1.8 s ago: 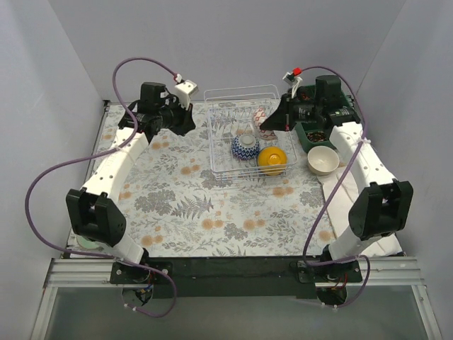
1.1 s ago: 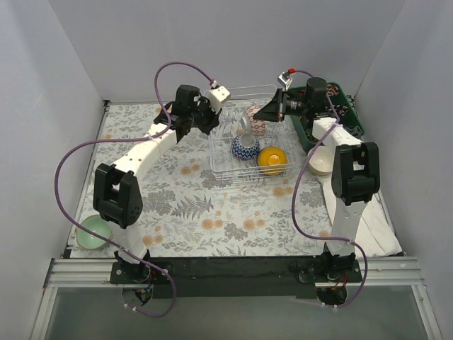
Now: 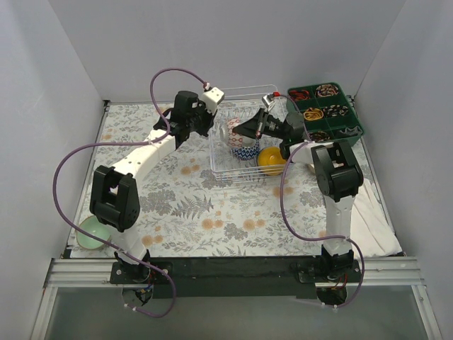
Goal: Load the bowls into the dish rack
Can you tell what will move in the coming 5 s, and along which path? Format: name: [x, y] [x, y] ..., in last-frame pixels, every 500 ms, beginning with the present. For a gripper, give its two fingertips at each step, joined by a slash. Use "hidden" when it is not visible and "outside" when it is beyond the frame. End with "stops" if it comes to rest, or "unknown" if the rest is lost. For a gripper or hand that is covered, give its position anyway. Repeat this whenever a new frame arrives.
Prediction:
red patterned bowl: [234, 132] [233, 139] [234, 140] [236, 142] [239, 143] [244, 144] stops
robot's left gripper: [213, 124]/[214, 125] [220, 133]/[221, 133] [221, 141]/[222, 142] [223, 145]/[224, 146] [226, 144]/[227, 145] [231, 142]/[232, 143] [245, 138]/[245, 139] [248, 131]/[251, 133] [197, 122]/[219, 134] [179, 130]/[200, 140] [180, 132]/[201, 142]
robot's right gripper: [233, 128]/[233, 128] [232, 135]/[232, 135] [232, 135]/[232, 135] [231, 137]/[232, 139] [232, 133]/[237, 135] [243, 126]/[254, 125] [258, 127]/[270, 124] [277, 134]/[277, 134] [267, 146]/[267, 146] [264, 158]/[264, 158] [273, 154]/[273, 154]

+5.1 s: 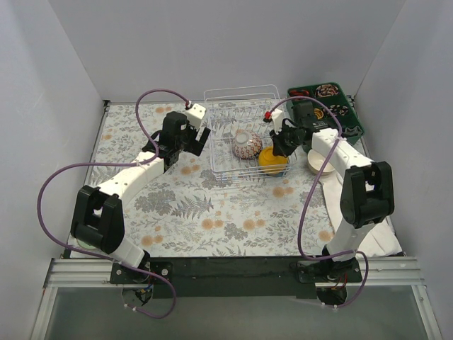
pale green bowl: [94, 232] [94, 232] hidden [94, 232] [94, 232] [94, 232] [96, 228] [118, 193] [143, 158] [208, 139] [240, 143]
robot's left gripper: [180, 132]/[201, 142] [179, 131]/[201, 142] [162, 128]/[185, 139] [127, 159]/[152, 166] [111, 211]/[132, 218] [98, 226]/[122, 231] [107, 227]/[116, 228] [117, 213]/[119, 213] [152, 157]/[153, 158] [212, 133]/[212, 133] [239, 145]/[239, 145]
robot's right gripper: [274, 153]/[274, 153] [280, 148]/[280, 148] [288, 148]/[295, 141] [308, 154]/[319, 146] [308, 161]/[320, 153] [299, 153]/[310, 146] [299, 156]/[311, 149] [303, 159]/[315, 151] [293, 149]/[309, 136] [287, 142]/[295, 143] [280, 146]/[285, 147]

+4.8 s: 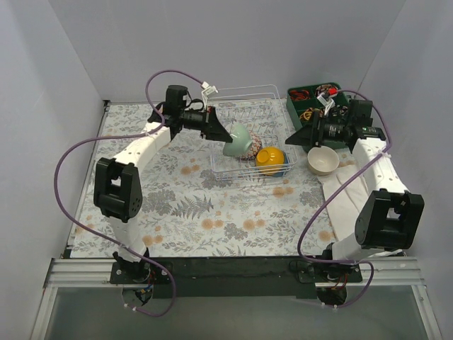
pale green bowl: [238, 140] [242, 148] [244, 149] [245, 147] [244, 146] [243, 146] [242, 146] [242, 147] [239, 153] [234, 159] [231, 162]
robot's left gripper: [232, 139]/[233, 140] [238, 148]/[238, 148] [239, 144]/[239, 144] [240, 143]/[240, 143] [239, 142]/[239, 142] [239, 143]/[239, 142] [238, 145]/[238, 145] [226, 138]/[228, 137] [218, 127]/[220, 127] [213, 128]/[215, 128] [213, 128]/[215, 128]
robot's right gripper: [285, 140]/[291, 141] [279, 146]/[285, 146] [263, 150]/[267, 156] [253, 147]/[256, 153] [251, 148]/[254, 154] [251, 148]/[254, 154] [250, 150]/[252, 154] [250, 147]/[254, 151] [244, 152]/[251, 152] [239, 158]/[248, 154] [233, 160]/[241, 154]

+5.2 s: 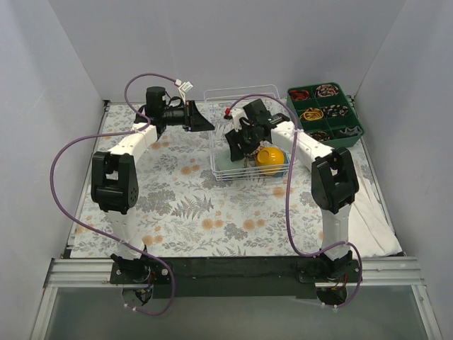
beige bowl with white inside: hidden hidden [323, 161] [323, 161] [323, 161] hidden hidden [265, 176] [250, 201] [242, 213] [243, 211]
robot's left gripper: [212, 127]/[214, 127] [195, 120]/[202, 123] [176, 117]/[187, 121] [176, 118]/[187, 122] [177, 116]/[188, 120] [177, 117]/[188, 122] [181, 122]/[190, 128] [164, 127]/[182, 134] [147, 153]/[168, 164] [155, 171]/[171, 189] [202, 190]/[204, 209]
robot's right gripper: [231, 160]/[241, 152] [233, 149]/[246, 136] [311, 164]/[325, 154] [312, 173]/[323, 162] [313, 172]/[320, 164] [317, 168]/[317, 168] [317, 168]/[317, 168] [276, 192]/[276, 192] [256, 236]/[256, 236] [252, 227]/[246, 218] [280, 198]/[282, 183]

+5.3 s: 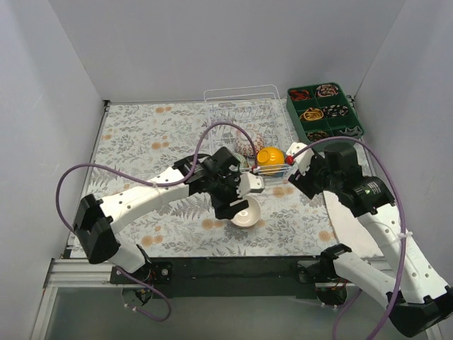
beige bowl with white inside: [245, 212] [243, 213] [243, 212] [245, 203] [268, 189] [261, 154] [257, 147] [256, 151] [251, 151] [248, 152] [248, 154]
robot's left gripper: [229, 200]/[232, 217] [243, 209]/[250, 224] [253, 214]/[260, 227] [255, 214]/[256, 216] [274, 206]/[275, 209] [260, 139]/[261, 140] [259, 153]/[259, 153] [254, 150]/[254, 150] [248, 150]/[248, 150] [247, 151]/[247, 151] [249, 155]/[249, 154]
robot's right gripper: [297, 184]/[307, 168] [321, 173]/[344, 162] [328, 173]/[351, 167] [325, 177]/[347, 171] [322, 169]/[343, 162] [316, 151]/[333, 143] [296, 137]/[308, 129] [277, 133]/[288, 123] [272, 148]/[276, 144] [265, 158]/[268, 154] [260, 160]/[264, 156]

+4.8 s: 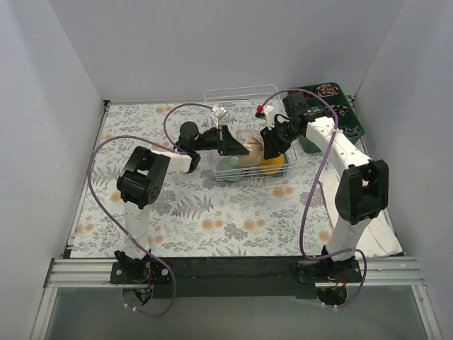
beige bowl with white inside: [249, 152] [248, 156] [246, 157] [241, 157] [234, 158] [226, 161] stops
robot's left gripper: [249, 151]/[249, 151] [248, 157]/[248, 156] [245, 158]/[247, 158] [235, 144]/[242, 146] [215, 129]/[226, 133] [188, 130]/[204, 134] [167, 124]/[192, 127] [133, 118]/[161, 119] [119, 132]/[145, 127] [136, 135]/[159, 128] [136, 130]/[159, 125]
robot's right gripper: [264, 158]/[267, 155] [257, 162]/[260, 159] [252, 161]/[256, 157] [247, 158]/[251, 154] [236, 156]/[239, 152] [222, 160]/[225, 155] [216, 160]/[220, 153] [246, 128]/[258, 115] [307, 125]/[333, 118] [316, 143]/[343, 137] [315, 146]/[342, 139]

